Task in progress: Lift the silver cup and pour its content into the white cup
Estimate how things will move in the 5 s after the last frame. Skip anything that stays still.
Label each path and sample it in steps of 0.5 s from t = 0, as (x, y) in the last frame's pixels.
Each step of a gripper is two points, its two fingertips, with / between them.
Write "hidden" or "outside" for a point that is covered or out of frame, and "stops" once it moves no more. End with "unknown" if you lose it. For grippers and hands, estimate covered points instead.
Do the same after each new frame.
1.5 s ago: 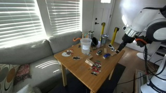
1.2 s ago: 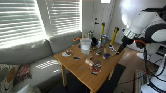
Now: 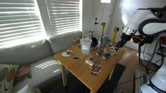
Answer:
silver cup: (104, 39) (104, 39) (104, 39) (104, 39) (104, 39) (104, 39) (104, 39) (104, 39) (103, 38) (105, 33) (107, 30)
gripper: (121, 47)/(116, 50) (119, 41)/(114, 42) (119, 38)/(113, 38) (119, 38)/(114, 38) (118, 35)/(113, 35) (115, 35)/(110, 35) (111, 35)/(106, 35) (108, 37)/(105, 37) (106, 36)/(106, 36) (108, 30)/(108, 30) (110, 27)/(110, 27)

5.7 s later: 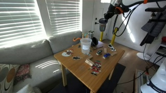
silver cup: (103, 25) (98, 23) (95, 23) (92, 25) (89, 27) (88, 28) (88, 27) (88, 29) stops
purple ball: hidden hidden hidden hidden hidden (88, 30) (88, 29) (89, 30) (89, 31) (88, 30) (87, 36)
gripper: (106, 21)/(106, 21) (99, 18)/(98, 18) (97, 19)/(97, 19) (93, 21)/(93, 21) (89, 23)/(89, 23) (88, 23)/(88, 23) (88, 22)/(88, 23) (88, 24)/(88, 25) (88, 24)/(88, 25) (87, 23)/(87, 24) (87, 22)/(87, 22)

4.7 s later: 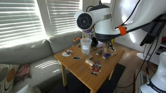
silver cup: (88, 29) (88, 29) (88, 29) (94, 27) (98, 26) (98, 30) (98, 35) (101, 38) (103, 39) (104, 40) (105, 41)
purple ball: (88, 30) (87, 41) (85, 51) stops
gripper: (87, 23)/(87, 23) (86, 21)/(86, 22) (88, 22)/(88, 23) (96, 21)/(96, 22) (99, 21)/(99, 21) (99, 26)/(99, 26) (100, 32)/(99, 33) (103, 34)/(103, 35) (104, 35)/(103, 35) (106, 37)/(105, 37) (107, 37)/(107, 37)

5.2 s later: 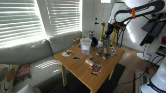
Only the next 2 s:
gripper: (107, 37)/(107, 37) (108, 38)/(107, 39) (112, 36)/(108, 37) (116, 31)/(111, 32) (120, 26)/(114, 27)

